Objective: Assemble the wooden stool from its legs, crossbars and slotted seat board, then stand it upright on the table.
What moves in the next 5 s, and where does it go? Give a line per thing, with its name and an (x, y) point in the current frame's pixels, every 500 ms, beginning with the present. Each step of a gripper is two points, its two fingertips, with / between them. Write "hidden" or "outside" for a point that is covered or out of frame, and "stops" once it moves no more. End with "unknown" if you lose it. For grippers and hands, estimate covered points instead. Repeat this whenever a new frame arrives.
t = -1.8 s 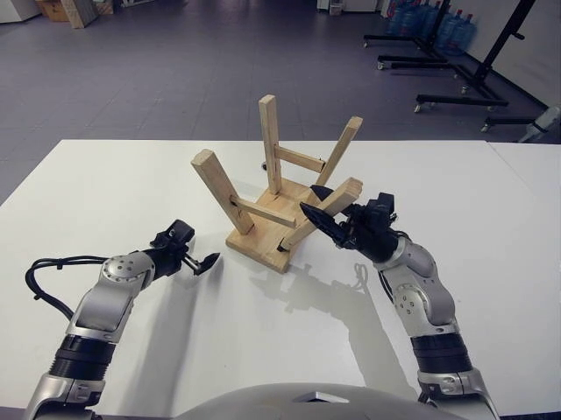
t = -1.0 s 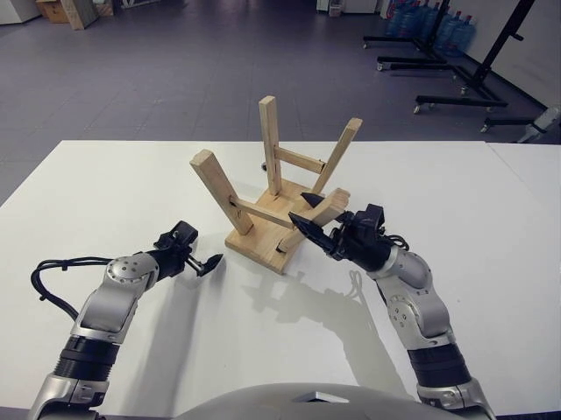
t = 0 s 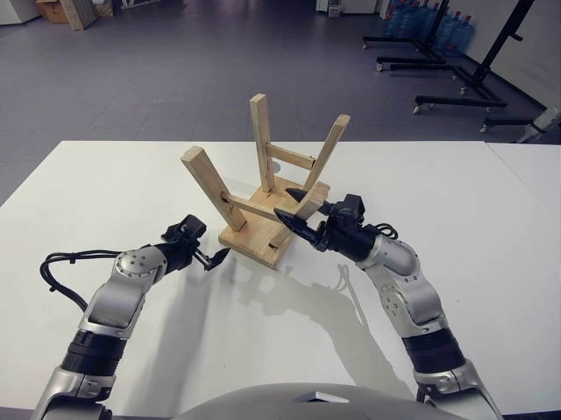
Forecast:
wooden stool: (262, 192) (255, 190) (247, 190) (243, 195) (242, 195) (244, 197) (245, 197) (245, 198) (244, 197) stops
wooden stool leg: (300, 214) (299, 215) (291, 214) (282, 215) (279, 214) (282, 219) (282, 219) (280, 218) (276, 217) stops
left gripper: (231, 248)/(190, 231) (228, 235)/(187, 219) (227, 235)/(187, 219) (227, 235)/(187, 219) (228, 235)/(188, 220) (228, 235)/(188, 220) (229, 235)/(189, 220) (230, 236)/(190, 220) (231, 241)/(191, 224) (230, 246)/(189, 229) (223, 239)/(187, 225)
right gripper: (273, 208)/(286, 189) (274, 209)/(286, 192) (267, 210)/(279, 192) (255, 213)/(266, 193) (252, 213)/(262, 192) (254, 222)/(264, 199) (255, 220)/(264, 199) (254, 218)/(263, 198) (249, 219)/(258, 198) (246, 217)/(255, 196) (246, 216)/(255, 196)

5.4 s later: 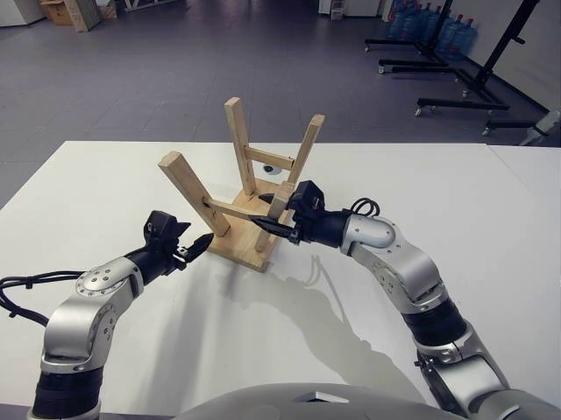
left gripper: (214, 233)/(191, 223) (210, 229)/(202, 226) (242, 196)/(234, 192) (241, 198)/(233, 194) (248, 158)/(238, 153) (246, 183)/(237, 178) (243, 164)/(234, 160) (239, 128)/(227, 124) (226, 21)/(207, 21) (199, 30)/(184, 30) (197, 92)/(185, 90)
right gripper: (248, 216)/(259, 197) (249, 216)/(259, 197) (250, 216)/(259, 197) (250, 217)/(259, 198) (246, 218)/(255, 198) (244, 220)/(253, 199) (245, 220)/(254, 200) (246, 220)/(255, 200) (246, 220)/(255, 200) (253, 216)/(263, 196) (279, 213)/(293, 193)

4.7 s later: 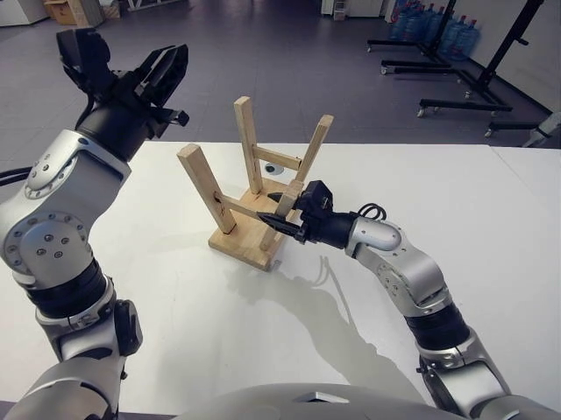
wooden stool: (252, 193) (251, 194) (250, 194) (250, 194) (248, 194) (233, 184) (228, 181) (227, 181) (244, 196) (277, 226) (272, 225)
wooden stool leg: (281, 214) (279, 215) (276, 216) (274, 217) (273, 217) (276, 188) (276, 181) (276, 182) (297, 203) (338, 245) (332, 246)
left gripper: (187, 45)/(174, 45) (205, 124)/(193, 120) (222, 203)/(211, 195) (247, 253)/(231, 238) (267, 266)/(232, 246) (196, 248)/(160, 229) (179, 237)/(146, 218) (181, 228)/(150, 209) (194, 237)/(166, 215) (208, 263)/(181, 236) (173, 255)/(147, 228)
right gripper: (257, 213)/(267, 194) (294, 212)/(311, 193) (330, 211)/(354, 191) (342, 207)/(370, 186) (319, 193)/(348, 171) (316, 191)/(345, 169) (306, 198)/(334, 176) (293, 207)/(320, 184) (303, 235)/(328, 207) (341, 277)/(361, 238) (362, 260)/(376, 217)

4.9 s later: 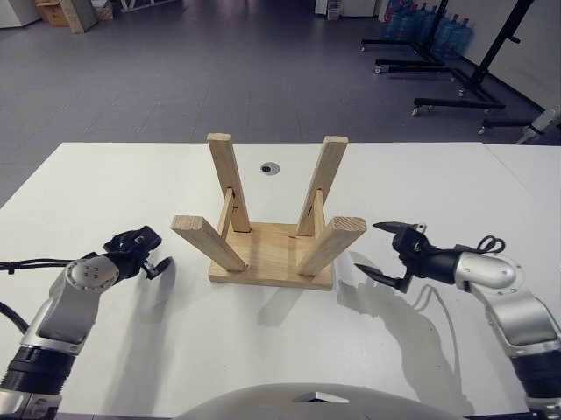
wooden stool: (272, 225) (273, 225) (273, 225) (278, 235) (286, 251) (287, 263) (275, 254) (269, 254) (268, 255) (270, 253) (272, 251)
wooden stool leg: (331, 246) (333, 246) (333, 246) (339, 242) (349, 235) (348, 230) (330, 225) (322, 223) (320, 223) (322, 222) (324, 220)
left gripper: (172, 257)/(139, 234) (176, 245)/(179, 203) (214, 254)/(217, 219) (217, 228)/(217, 206) (216, 195)/(214, 188) (223, 173)/(218, 178) (237, 173)/(232, 179) (234, 173)/(229, 180) (218, 180)/(212, 188) (194, 188)/(188, 196) (171, 196)/(164, 204)
right gripper: (354, 264)/(373, 225) (393, 241)/(391, 184) (335, 255)/(333, 208) (331, 235)/(332, 208) (338, 205)/(341, 196) (335, 181)/(339, 187) (320, 176)/(323, 183) (315, 178)/(319, 186) (324, 180)/(327, 189) (344, 178)/(346, 187) (365, 175)/(365, 185)

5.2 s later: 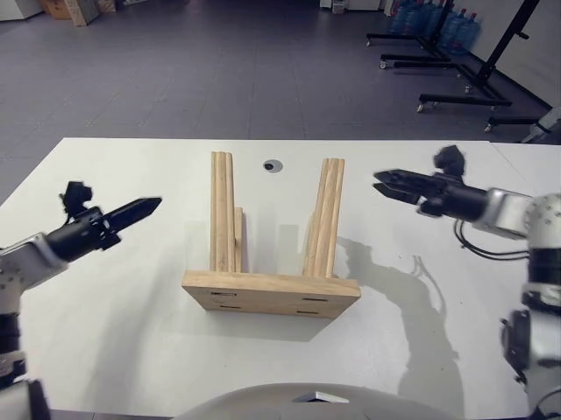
wooden stool: (273, 250) (272, 251) (272, 251) (272, 249) (270, 239) (268, 228) (275, 213) (276, 193) (277, 173) (276, 159) (271, 165)
wooden stool leg: (325, 220) (323, 220) (323, 220) (323, 220) (320, 201) (316, 183) (322, 170) (322, 177) (322, 185) (321, 192) (316, 198)
left gripper: (162, 199)/(154, 207) (196, 309)/(185, 262) (217, 316)/(209, 269) (223, 299)/(215, 270) (221, 284)/(215, 262) (220, 269)/(215, 254) (223, 234)/(218, 225) (225, 197)/(221, 195) (226, 159)/(224, 165) (224, 128)/(223, 140) (213, 129)/(214, 143)
right gripper: (373, 174)/(373, 185) (374, 339)/(370, 288) (332, 320)/(331, 271) (323, 311)/(327, 279) (327, 284)/(330, 261) (330, 257)/(333, 242) (337, 226)/(339, 217) (335, 191)/(337, 189) (333, 156)/(335, 161) (329, 128)/(330, 140) (320, 130)/(322, 143)

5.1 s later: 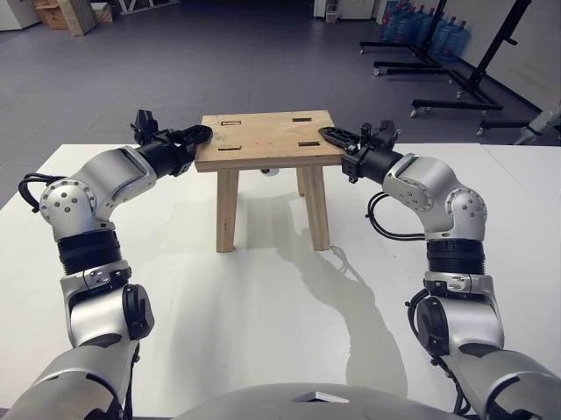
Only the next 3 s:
left gripper: (211, 129)/(213, 144) (223, 129)/(223, 144) (224, 123)/(223, 152) (207, 102)/(211, 148) (142, 104)/(136, 145) (95, 106)/(58, 135) (83, 108)/(7, 123)
right gripper: (319, 130)/(321, 144) (312, 122)/(313, 149) (309, 102)/(308, 151) (310, 108)/(308, 156) (388, 120)/(390, 151) (440, 120)/(467, 135) (448, 110)/(508, 115)

